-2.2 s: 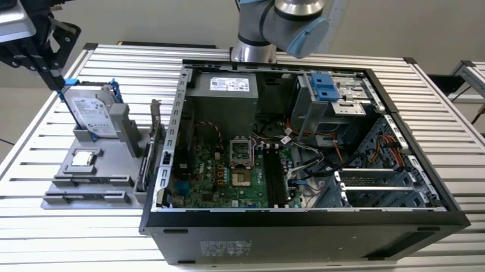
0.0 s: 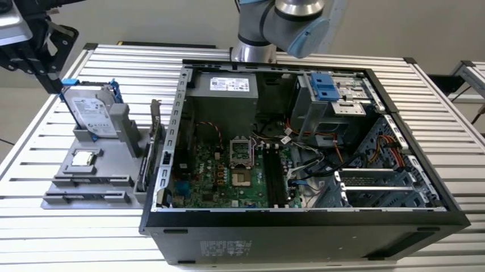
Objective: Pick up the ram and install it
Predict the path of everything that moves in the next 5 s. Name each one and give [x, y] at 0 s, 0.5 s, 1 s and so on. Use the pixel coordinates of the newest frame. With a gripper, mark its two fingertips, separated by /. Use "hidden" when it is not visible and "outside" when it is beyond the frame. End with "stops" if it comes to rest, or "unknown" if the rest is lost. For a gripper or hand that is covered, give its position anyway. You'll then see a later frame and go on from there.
gripper: [57, 90]/[57, 90] [57, 91]/[57, 91] [56, 92]/[56, 92] [55, 92]/[55, 92] [54, 94]/[54, 94] [53, 95]/[53, 95] [52, 98]/[52, 98] [50, 101]/[50, 101] [48, 104]/[48, 104] [46, 107]/[46, 107] [44, 110]/[44, 110]

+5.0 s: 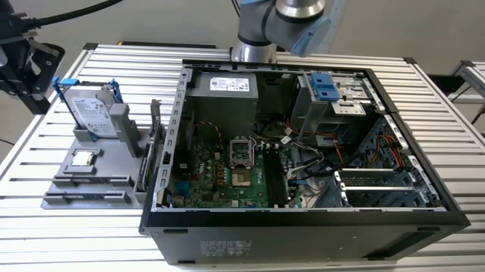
gripper: [44, 110]/[44, 110] [42, 113]/[42, 113] [40, 116]/[40, 116] stops

